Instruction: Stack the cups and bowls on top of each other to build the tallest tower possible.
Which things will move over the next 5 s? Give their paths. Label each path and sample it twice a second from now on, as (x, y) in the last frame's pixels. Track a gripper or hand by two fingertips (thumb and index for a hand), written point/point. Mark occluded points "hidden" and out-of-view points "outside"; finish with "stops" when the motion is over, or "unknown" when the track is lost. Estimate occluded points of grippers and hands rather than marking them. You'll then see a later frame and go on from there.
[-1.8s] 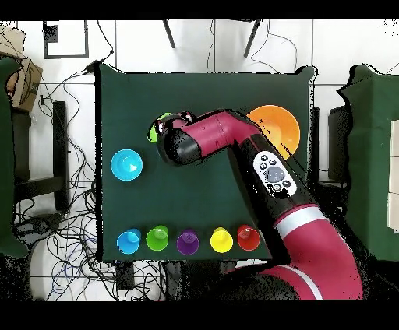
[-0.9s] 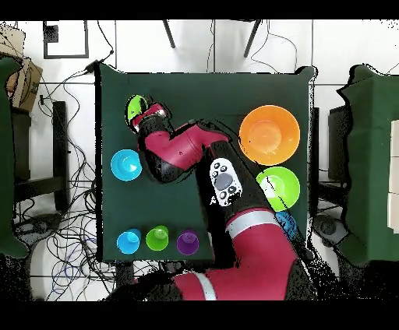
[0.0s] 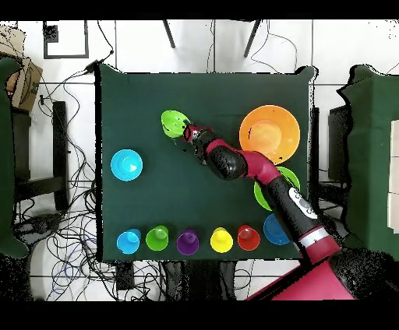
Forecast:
small green bowl: (176, 124) (152, 128) (124, 134) (131, 131) (142, 126) (149, 133) (162, 144) (180, 150) (198, 156) stops
gripper: (187, 119)/(187, 119) (161, 121)/(161, 121) (125, 122)/(125, 122) (135, 116)/(135, 116) (151, 110)/(151, 110) (160, 121)/(160, 121) (170, 131)/(170, 131) (189, 138)/(189, 138) (193, 136)/(205, 133) (198, 131)/(210, 128) (199, 144)/(212, 143)

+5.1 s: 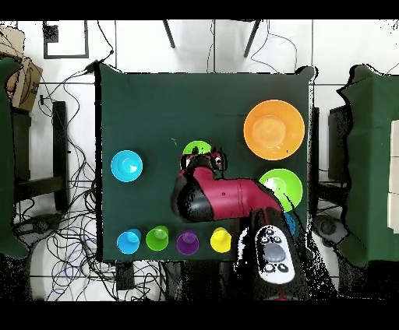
gripper: (201, 148)/(214, 147) (202, 155)/(215, 154) (186, 169)/(199, 168) (180, 177)/(192, 176) (182, 185)/(195, 185) (182, 203)/(195, 203) (175, 210)/(188, 210) (175, 215)/(187, 214) (178, 216)/(190, 215) (181, 214)/(193, 213) (188, 224)/(201, 225)

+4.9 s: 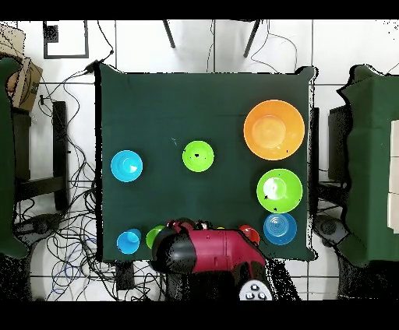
gripper: (187, 219)/(199, 220) (187, 229)/(199, 229) (181, 228)/(194, 227) (180, 233)/(193, 232) (183, 240)/(195, 239) (182, 246)/(193, 244) (182, 247)/(194, 245) (183, 248)/(194, 247) (183, 250)/(195, 249) (183, 250)/(195, 249) (184, 244)/(196, 242)

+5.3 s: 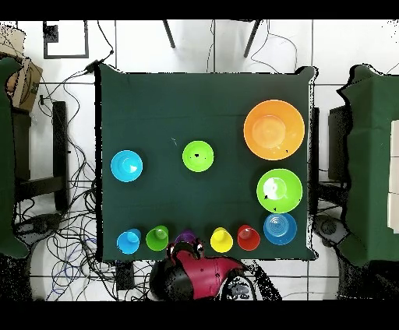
human hand: outside outside outside outside outside outside outside outside (282, 85)/(286, 95) (303, 121)/(305, 130) (306, 93)/(305, 102)
gripper: (184, 238)/(196, 236) (185, 235)/(197, 233) (187, 229)/(198, 227) (188, 228)/(199, 227) (188, 230)/(200, 229) (190, 231)/(201, 230) (196, 225)/(207, 224) (196, 221)/(208, 220) (193, 222)/(205, 221) (191, 230)/(204, 229) (189, 238)/(201, 236)

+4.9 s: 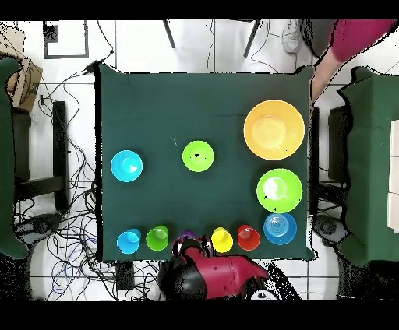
human hand: (302, 105)/(302, 113) (314, 70)/(312, 79) outside outside outside outside outside outside outside outside outside
gripper: (190, 236)/(202, 235) (186, 246)/(197, 244) (179, 255)/(191, 252) (184, 257)/(196, 255) (193, 253)/(205, 251) (188, 255)/(200, 253) (187, 259)/(198, 256) (190, 262)/(201, 260) (190, 261)/(202, 259) (195, 255)/(206, 253) (196, 248)/(208, 247)

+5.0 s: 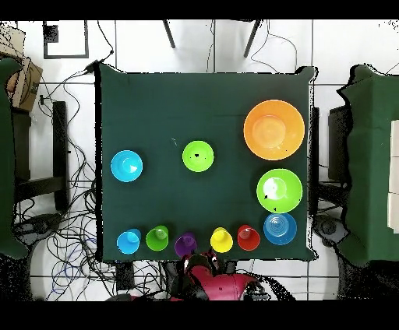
purple cup: (185, 245) (185, 245) (185, 245) (185, 245) (185, 245) (185, 245) (186, 245) (186, 244) (186, 237) (184, 233) (183, 230)
gripper: (196, 248)/(208, 247) (192, 246)/(204, 245) (188, 249)/(200, 247) (189, 250)/(201, 248) (191, 249)/(202, 247) (192, 246)/(203, 243) (197, 242)/(197, 242) (198, 241)/(198, 241) (197, 234)/(197, 234) (197, 231)/(197, 231) (194, 226)/(194, 226)

